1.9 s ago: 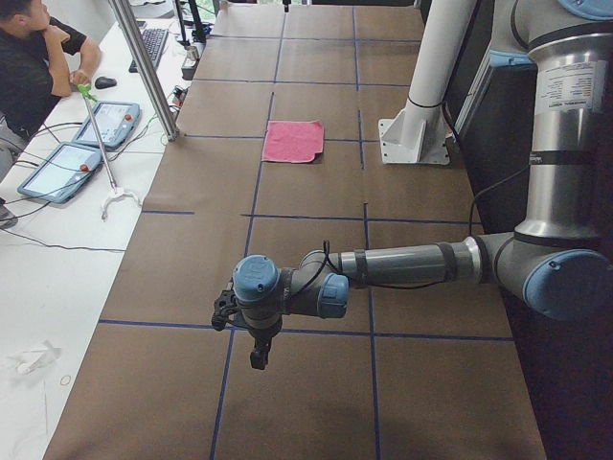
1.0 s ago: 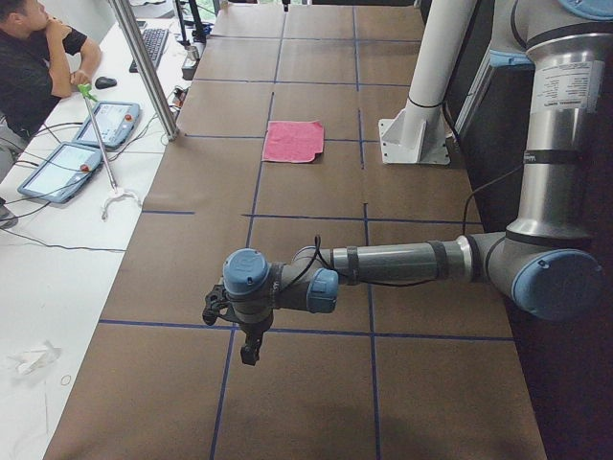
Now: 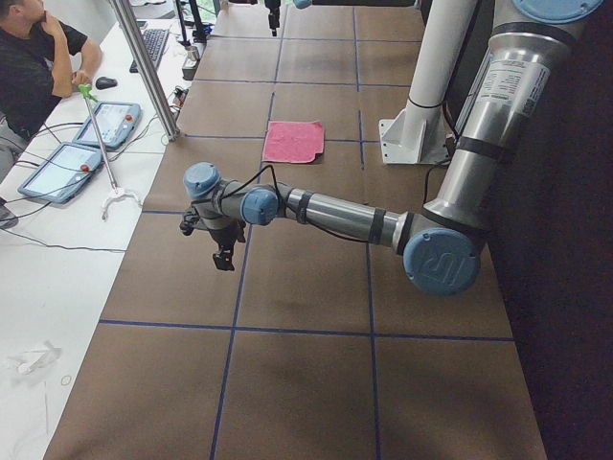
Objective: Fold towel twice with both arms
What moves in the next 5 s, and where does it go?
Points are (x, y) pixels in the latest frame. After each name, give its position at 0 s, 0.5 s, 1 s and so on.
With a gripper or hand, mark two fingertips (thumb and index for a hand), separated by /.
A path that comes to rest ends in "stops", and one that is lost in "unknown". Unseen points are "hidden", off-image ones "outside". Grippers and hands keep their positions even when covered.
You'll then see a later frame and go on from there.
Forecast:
robot's left gripper: (232, 271)/(242, 245) (251, 208)/(256, 187) (284, 169)/(281, 151) (313, 154)/(303, 139) (323, 151)/(309, 139) (324, 155)/(309, 144) (321, 160)/(306, 148) (320, 163)/(306, 151) (320, 163)/(306, 152) (318, 161)/(309, 154) (317, 159)/(310, 153)
robot's right gripper: (275, 35)/(278, 27) (277, 60)/(282, 51) (289, 79)/(296, 70) (300, 95)/(309, 86) (302, 106)/(313, 98) (308, 116)/(319, 107) stops

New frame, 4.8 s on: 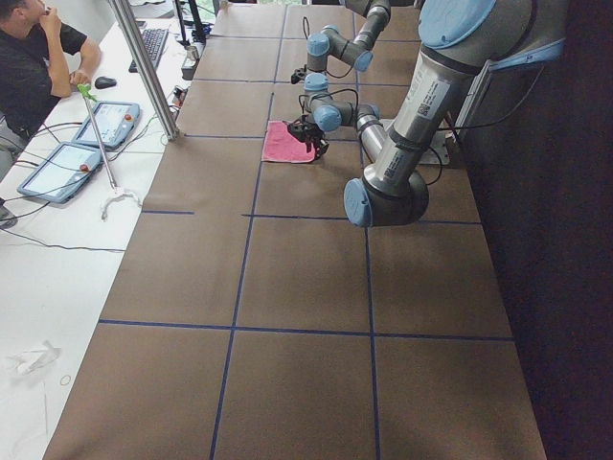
robot's right gripper: (308, 120)/(319, 110) (308, 120)/(319, 110) (308, 120)/(319, 110) (308, 120)/(319, 110) (307, 122)/(318, 112) (306, 125)/(318, 115) (309, 126)/(319, 118) (312, 126)/(316, 123) (315, 124)/(315, 124) (315, 124)/(315, 124) (311, 120)/(311, 120)

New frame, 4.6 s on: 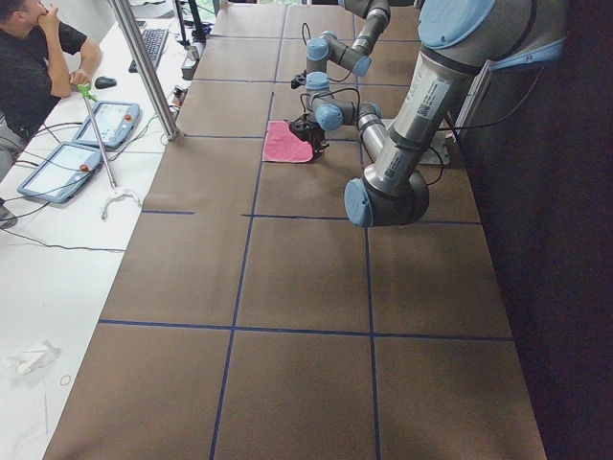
pink and grey towel: (293, 141) (294, 141) (294, 140) (295, 140) (299, 140) (303, 140) (307, 140) (306, 141) (304, 142) stops
robot's left gripper: (315, 155)/(315, 155) (313, 152)/(313, 152) (313, 145)/(313, 145) (320, 148)/(320, 148) (324, 148)/(324, 148) (329, 147)/(329, 146) (332, 146)/(332, 146) (329, 146)/(329, 146) (323, 148)/(323, 148) (319, 151)/(319, 151) (313, 153)/(312, 153)
robot's right gripper: (314, 123)/(314, 123) (310, 118)/(310, 118) (308, 111)/(308, 111) (314, 108)/(314, 108) (320, 109)/(320, 109) (324, 112)/(324, 112) (327, 111)/(327, 111) (325, 111)/(325, 111) (321, 112)/(321, 112) (318, 113)/(318, 113) (312, 115)/(312, 115)

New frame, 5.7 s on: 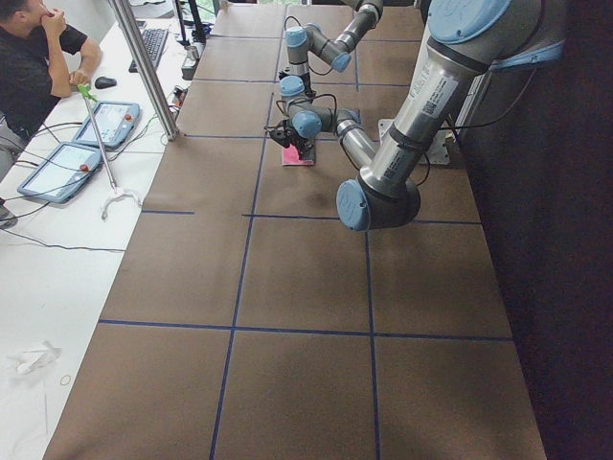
robot's left gripper: (302, 156)/(301, 156) (298, 158)/(298, 158) (296, 158)/(296, 157) (293, 157)/(293, 157) (289, 158)/(279, 148) (273, 161)/(262, 144) (265, 165)/(262, 145) (276, 166)/(275, 146) (286, 167)/(283, 148) (300, 169)/(294, 151) (308, 170)/(303, 152)
robot's right gripper: (304, 116)/(304, 116) (302, 116)/(302, 116) (301, 116)/(301, 116) (297, 116)/(298, 116) (280, 115)/(291, 112) (264, 94)/(277, 89) (266, 73)/(275, 67) (274, 52)/(277, 44) (280, 33)/(280, 25) (281, 28)/(281, 19) (280, 27)/(280, 19)

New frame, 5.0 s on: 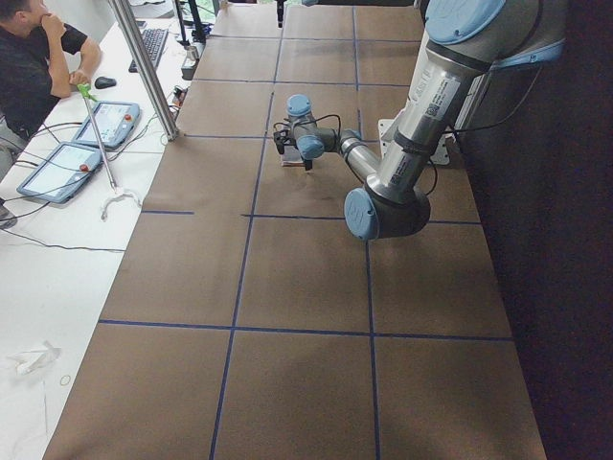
pink and grey towel: (296, 144) (296, 144) (296, 144) (296, 143) (295, 142) (294, 140) (293, 138) (292, 136) (292, 132) (291, 128) (291, 127)
robot's left gripper: (308, 170)/(302, 152) (309, 168)/(304, 153) (308, 167)/(305, 156) (308, 165)/(306, 158) (307, 160)/(307, 160) (305, 153)/(305, 152) (298, 139)/(298, 139) (299, 130)/(299, 130) (296, 123)/(296, 123) (296, 117)/(296, 117) (296, 117)/(298, 115)

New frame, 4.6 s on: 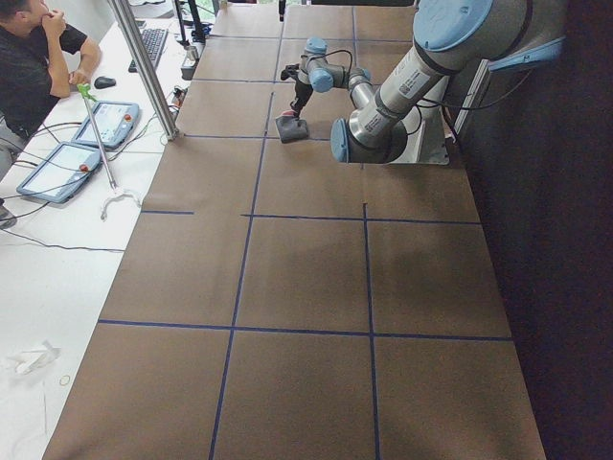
hand on the left: (43, 19)/(47, 11) (43, 20)/(47, 12) (44, 20)/(47, 12) (44, 20)/(47, 12) (44, 20)/(46, 11) (44, 20)/(46, 11) (43, 19)/(47, 12) (43, 19)/(47, 12) (43, 19)/(47, 12) (57, 18)/(62, 10) (54, 18)/(60, 11)
robot's left gripper: (296, 117)/(297, 117) (295, 116)/(299, 113) (290, 111)/(301, 100) (272, 123)/(282, 109) (248, 157)/(257, 138) (225, 209)/(237, 185) (232, 267)/(243, 240) (253, 320)/(264, 288) (275, 352)/(280, 317) (286, 362)/(289, 325) (281, 357)/(283, 321)
robot's right gripper: (282, 21)/(284, 13) (282, 21)/(284, 14) (282, 21)/(283, 14) (277, 20)/(278, 13) (273, 19)/(274, 12) (275, 11)/(276, 5) (283, 8)/(284, 2) (285, 9)/(287, 2) (289, 10)/(291, 4) (299, 12)/(301, 5) (302, 12)/(302, 4)

